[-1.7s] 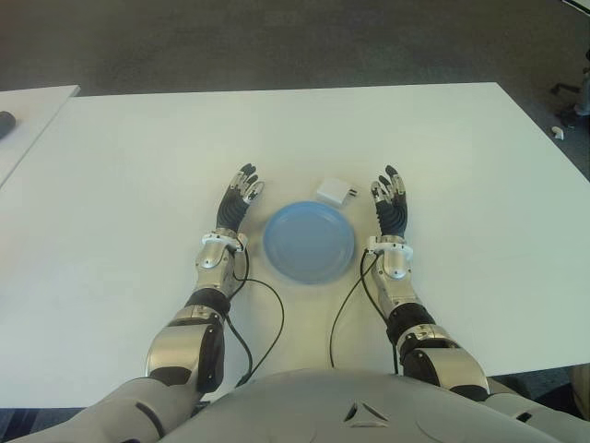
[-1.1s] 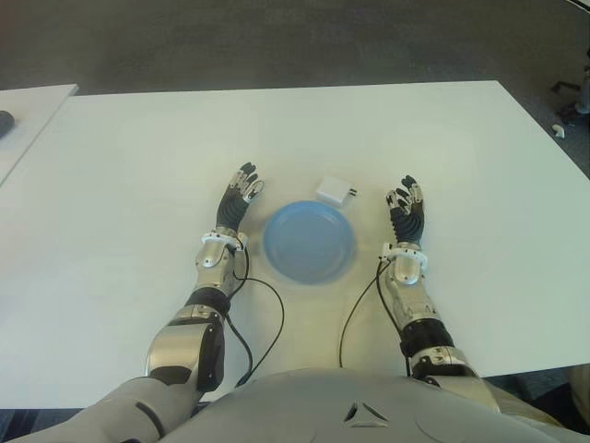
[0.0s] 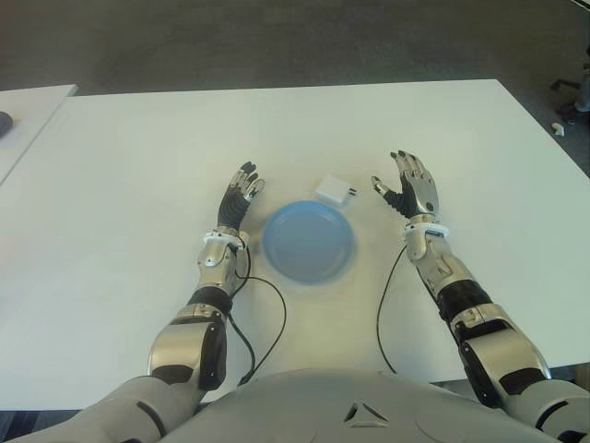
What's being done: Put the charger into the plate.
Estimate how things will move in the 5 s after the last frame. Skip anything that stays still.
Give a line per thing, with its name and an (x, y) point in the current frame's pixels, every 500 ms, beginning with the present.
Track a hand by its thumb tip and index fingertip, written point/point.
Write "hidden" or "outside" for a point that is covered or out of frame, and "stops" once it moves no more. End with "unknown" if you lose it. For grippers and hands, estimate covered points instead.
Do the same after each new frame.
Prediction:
white charger: (335, 192) (335, 192) (335, 192) (331, 193) (324, 196) (322, 202) (325, 204) (331, 205) (338, 206) (359, 204) (364, 206)
blue plate: (309, 242) (309, 242) (309, 242) (309, 243) (308, 250) (307, 261) stops
right robot hand: (373, 177)/(392, 153) (356, 177)/(373, 154) (339, 176)/(354, 154) (323, 180)/(338, 158) (310, 190)/(329, 167) (308, 197)/(327, 171) (312, 199)/(330, 173) (326, 199)/(344, 172) (340, 198)/(359, 172) (363, 198)/(384, 173) (369, 201)/(390, 174)

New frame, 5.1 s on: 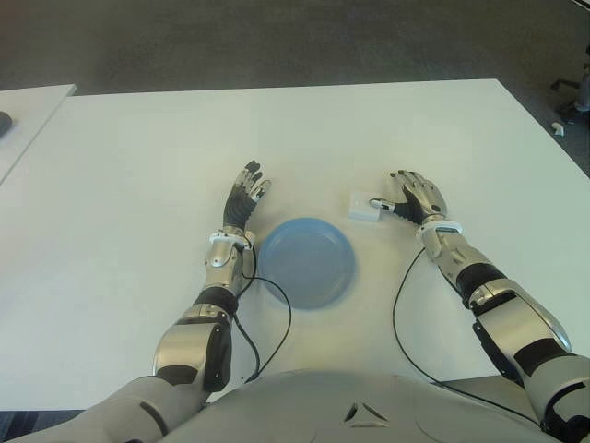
right robot hand: (370, 201)/(391, 174) (371, 204)/(392, 175) (374, 203)/(395, 173) (380, 193)/(401, 163) (378, 191)/(399, 159) (377, 188)/(398, 155) (365, 203)/(380, 170) (357, 217)/(367, 184) (349, 224)/(357, 192) (346, 219)/(353, 189) (344, 214)/(353, 184)

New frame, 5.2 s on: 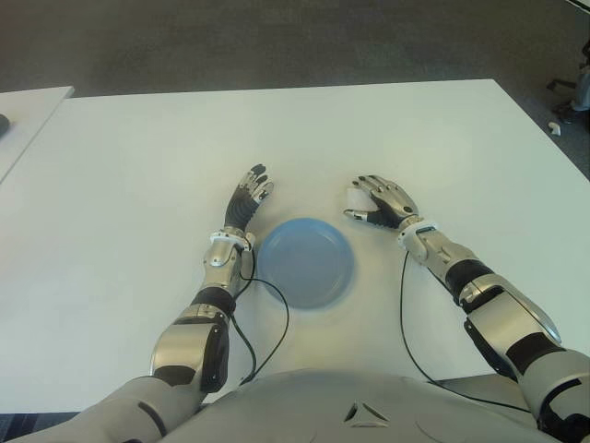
left robot hand: (272, 184)/(261, 165) (272, 185)/(261, 166) (271, 186)/(262, 167) (269, 187)/(261, 169) (266, 187)/(260, 169) (265, 187)/(259, 169) (265, 187)/(259, 169) (265, 187)/(258, 169) (266, 187)/(259, 169) (265, 187)/(258, 169) (260, 183)/(252, 166)
right robot hand: (344, 212)/(353, 183) (345, 214)/(353, 183) (348, 216)/(357, 182) (349, 218)/(357, 183) (350, 218)/(357, 183) (351, 218)/(358, 183) (353, 218)/(360, 184) (357, 222)/(365, 187) (356, 221)/(369, 187) stops

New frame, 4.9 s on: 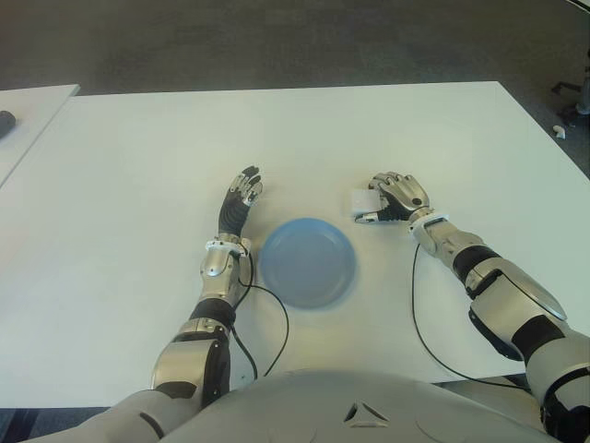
white charger: (367, 203) (368, 202) (370, 205) (369, 208) (355, 208) (340, 207) (328, 215) (316, 228) (305, 241) (301, 246) (301, 246)
left robot hand: (261, 185)/(254, 167) (255, 178)/(246, 163) (251, 175)/(240, 160) stops
right robot hand: (356, 220)/(370, 187) (357, 219)/(371, 187) (366, 223)/(374, 187) (371, 227)/(374, 188) (356, 227)/(360, 186) (341, 227)/(347, 184) (332, 230)/(336, 184) (327, 235)/(327, 184) (321, 241)/(319, 184) (323, 238)/(319, 180) (336, 217)/(340, 165)

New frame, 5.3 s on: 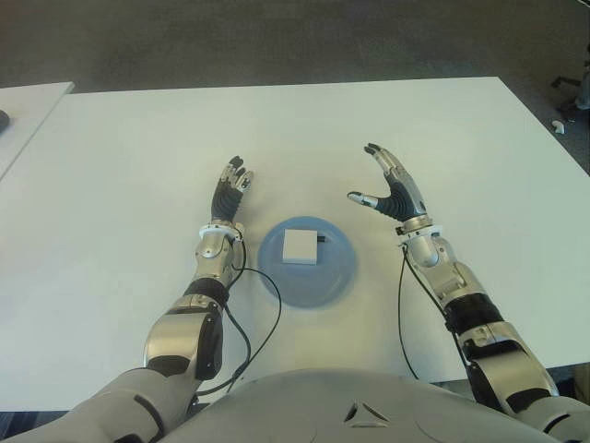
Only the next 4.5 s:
right robot hand: (348, 195)/(365, 149) (354, 187)/(374, 157) (355, 182)/(376, 161) (348, 184)/(369, 161) (348, 182)/(367, 162) (353, 176)/(367, 159) (357, 172)/(369, 157) stops

